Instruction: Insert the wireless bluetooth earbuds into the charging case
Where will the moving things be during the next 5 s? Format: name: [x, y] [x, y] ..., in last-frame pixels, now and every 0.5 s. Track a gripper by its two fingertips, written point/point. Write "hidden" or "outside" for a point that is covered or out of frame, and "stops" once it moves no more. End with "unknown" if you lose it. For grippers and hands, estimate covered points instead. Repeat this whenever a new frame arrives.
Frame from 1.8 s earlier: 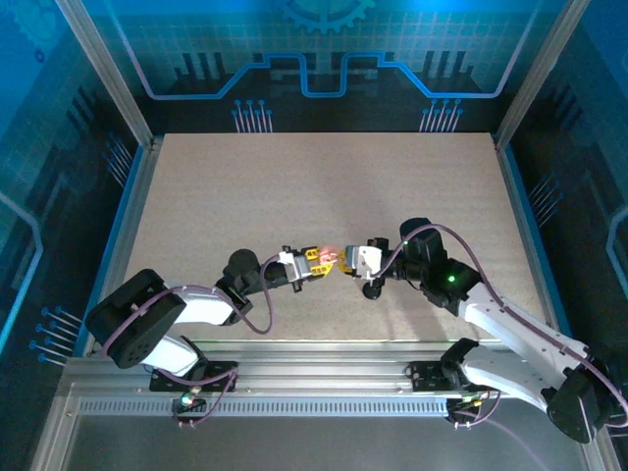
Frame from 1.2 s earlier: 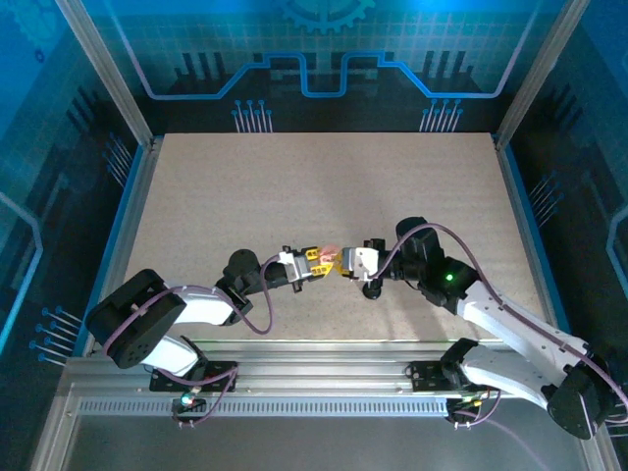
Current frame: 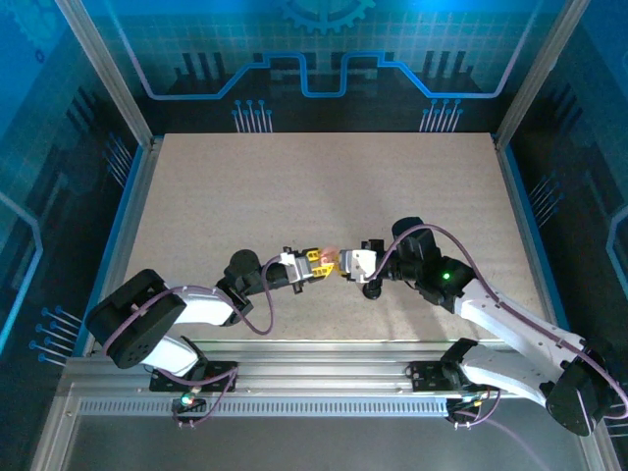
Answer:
pink charging case: [329, 256] [329, 257] [329, 257] [329, 255] [328, 255] [327, 255] [325, 255] [319, 256] [314, 257] stops
robot's left gripper: [330, 257]/[332, 264] [330, 258]/[333, 265] [331, 258]/[333, 265] [330, 257]/[332, 264] [330, 256]/[332, 263] [330, 256]/[332, 263] [329, 256]/[331, 263] [319, 255]/[322, 262] [314, 256]/[318, 263] stops
robot's right gripper: [336, 264]/[336, 261] [335, 265]/[335, 262] [334, 268]/[334, 261] [341, 271]/[342, 258] [339, 273]/[339, 263] [333, 275]/[332, 265] [330, 271]/[330, 262] [338, 264]/[342, 254] [372, 247]/[387, 241] [388, 251]/[401, 251] [386, 260]/[397, 257]

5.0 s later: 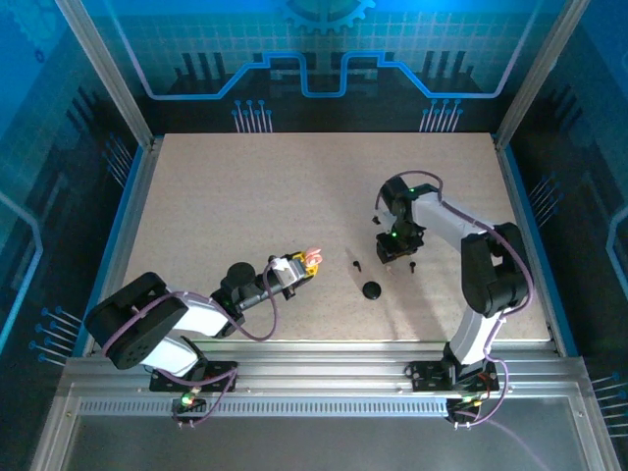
pink charging case: [312, 258] [312, 259] [312, 259] [313, 260] [319, 257] [323, 250] [327, 243] [327, 237] [325, 233] stops
robot's left gripper: [313, 258]/[316, 264] [312, 260]/[315, 266] [312, 260]/[315, 266] [312, 260]/[315, 266] [318, 257]/[321, 263] [326, 248]/[329, 254] [328, 244]/[332, 249] [328, 239]/[332, 244] [327, 233]/[331, 239] [328, 228]/[332, 233] [328, 224]/[333, 229]
robot's right gripper: [386, 261]/[396, 257] [383, 268]/[391, 264] [384, 269]/[391, 266] [387, 268]/[392, 266] [383, 253]/[389, 252] [370, 243]/[376, 244] [349, 231]/[355, 232] [337, 219]/[342, 220] [332, 219]/[337, 220] [332, 222]/[337, 223] [336, 213]/[341, 212]

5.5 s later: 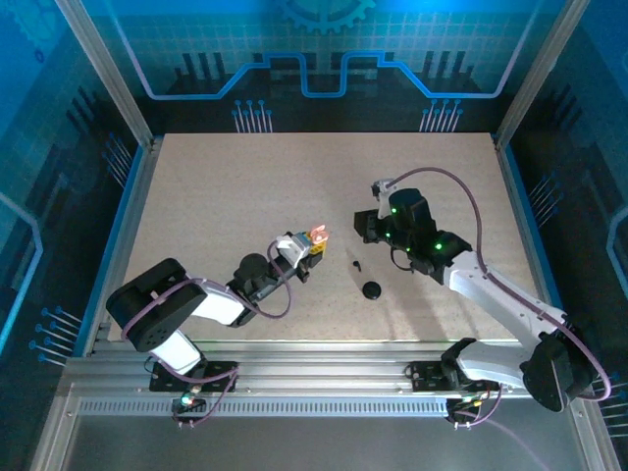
pink charging case: [318, 235] [315, 245] [314, 247] [314, 247] [313, 248] [312, 249] [311, 249] [311, 249] [313, 247] [317, 244] [320, 242]
pink earbud: [319, 236] [316, 247] [315, 249] [315, 249] [314, 250] [313, 251] [312, 251] [312, 251] [314, 249] [318, 246] [321, 244]
robot's left gripper: [319, 236]/[324, 241] [316, 247]/[320, 252] [315, 249]/[319, 254] [315, 249]/[319, 254] [314, 251]/[318, 255] [313, 251]/[317, 256] [312, 250]/[317, 255] [312, 250]/[317, 255] [314, 250]/[318, 254] [319, 245]/[323, 250] [320, 244]/[324, 249]
robot's right gripper: [357, 216]/[362, 215] [385, 253]/[390, 254] [392, 274]/[397, 274] [393, 284]/[401, 285] [393, 269]/[404, 268] [395, 285]/[405, 283] [393, 287]/[402, 285] [395, 286]/[401, 285] [390, 269]/[395, 269] [372, 243]/[376, 244] [344, 235]/[348, 235]

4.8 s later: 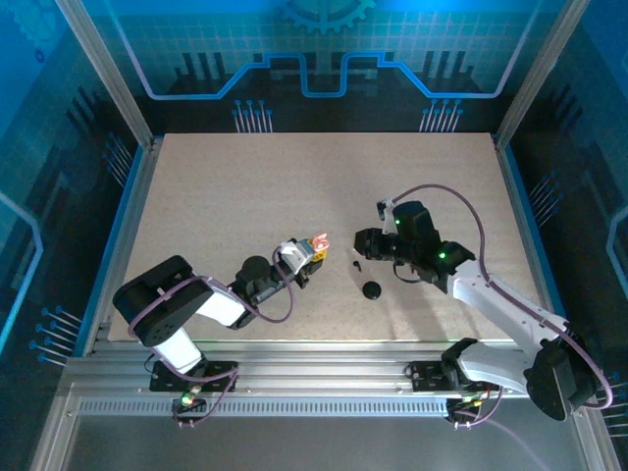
robot's right gripper: [355, 239]/[360, 240] [330, 235]/[335, 235] [325, 235]/[329, 235] [327, 232]/[330, 232] [325, 233]/[329, 233] [326, 236]/[330, 236] [324, 239]/[330, 239] [329, 238]/[339, 235] [340, 249]/[350, 238] [341, 258]/[351, 242] [343, 265]/[354, 242]

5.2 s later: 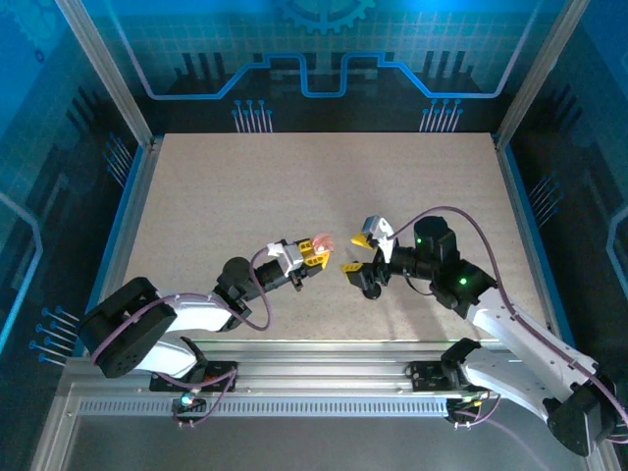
pink charging case: [322, 243] [322, 244] [320, 243] [322, 248] [324, 252] [324, 254] [325, 254] [325, 254] [325, 256] [321, 245] [312, 222]
pink earbud: [324, 245] [324, 246] [322, 245] [325, 251] [327, 255] [328, 256] [329, 257] [328, 257] hidden hidden hidden
pink earbud: [320, 244] [320, 245] [318, 244] [320, 250] [321, 255] [321, 256] [322, 257] [322, 257] hidden hidden hidden
robot's left gripper: [325, 246]/[328, 252] [324, 246]/[328, 252] [324, 246]/[327, 252] [325, 248]/[328, 255] [328, 255]/[330, 262] [328, 255]/[330, 262] [328, 256]/[330, 263] [328, 256]/[330, 263] [328, 257]/[330, 264] [327, 253]/[330, 260] [315, 228]/[320, 232]
robot's right gripper: [342, 265]/[353, 241] [333, 261]/[344, 236] [331, 248]/[344, 226] [339, 250]/[350, 225] [339, 265]/[341, 237] [336, 268]/[333, 245] [351, 266]/[349, 245] [341, 266]/[339, 241] [332, 268]/[328, 248] [352, 267]/[352, 250] [355, 241]/[365, 234]

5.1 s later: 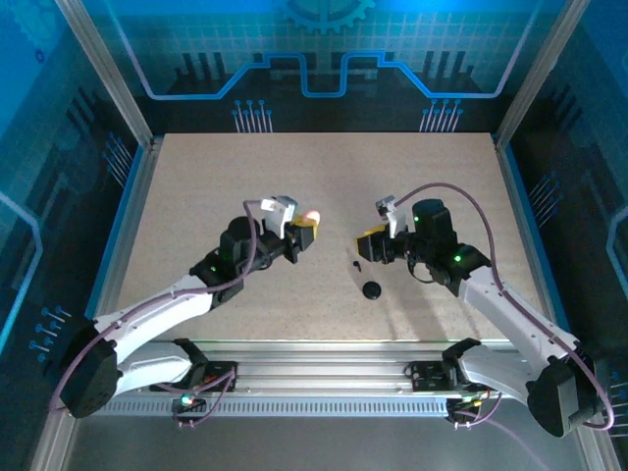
pink charging case: [310, 218] hidden [291, 217] [284, 220] stops
robot's left gripper: [310, 221]/[315, 224] [298, 205]/[302, 203] [292, 220]/[296, 217] [282, 225]/[288, 220] [274, 231]/[284, 223] [262, 222]/[274, 216] [260, 263]/[274, 261] [254, 284]/[268, 282] [255, 287]/[269, 285] [256, 287]/[270, 285] [263, 279]/[276, 277]
robot's right gripper: [356, 241]/[365, 235] [355, 240]/[365, 239] [355, 234]/[365, 233] [355, 235]/[365, 233] [358, 238]/[368, 237] [365, 243]/[378, 242] [373, 254]/[391, 256] [367, 279]/[390, 280] [363, 288]/[385, 288] [362, 291]/[382, 291] [362, 286]/[377, 286]

